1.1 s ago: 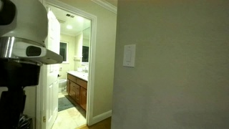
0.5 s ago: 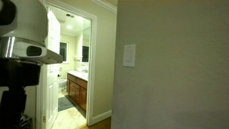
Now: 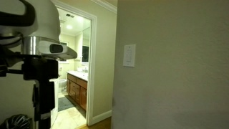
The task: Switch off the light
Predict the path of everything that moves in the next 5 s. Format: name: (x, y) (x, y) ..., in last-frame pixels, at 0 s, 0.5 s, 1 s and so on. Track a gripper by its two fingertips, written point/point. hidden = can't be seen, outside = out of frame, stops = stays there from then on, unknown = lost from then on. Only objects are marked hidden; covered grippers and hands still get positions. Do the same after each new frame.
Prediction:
gripper: outside/(39, 121) (82, 112)/(71, 107) (87, 109)/(75, 105) (90, 104)/(78, 100) (104, 88)/(92, 85) (113, 79)/(106, 77) (119, 71)/(117, 71) (124, 65)/(123, 65) (126, 62)/(125, 62) stops

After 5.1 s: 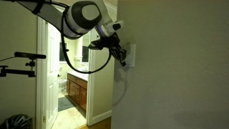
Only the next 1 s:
gripper: (124, 66)/(124, 65) (110, 79)/(109, 78) (95, 93)/(91, 89)

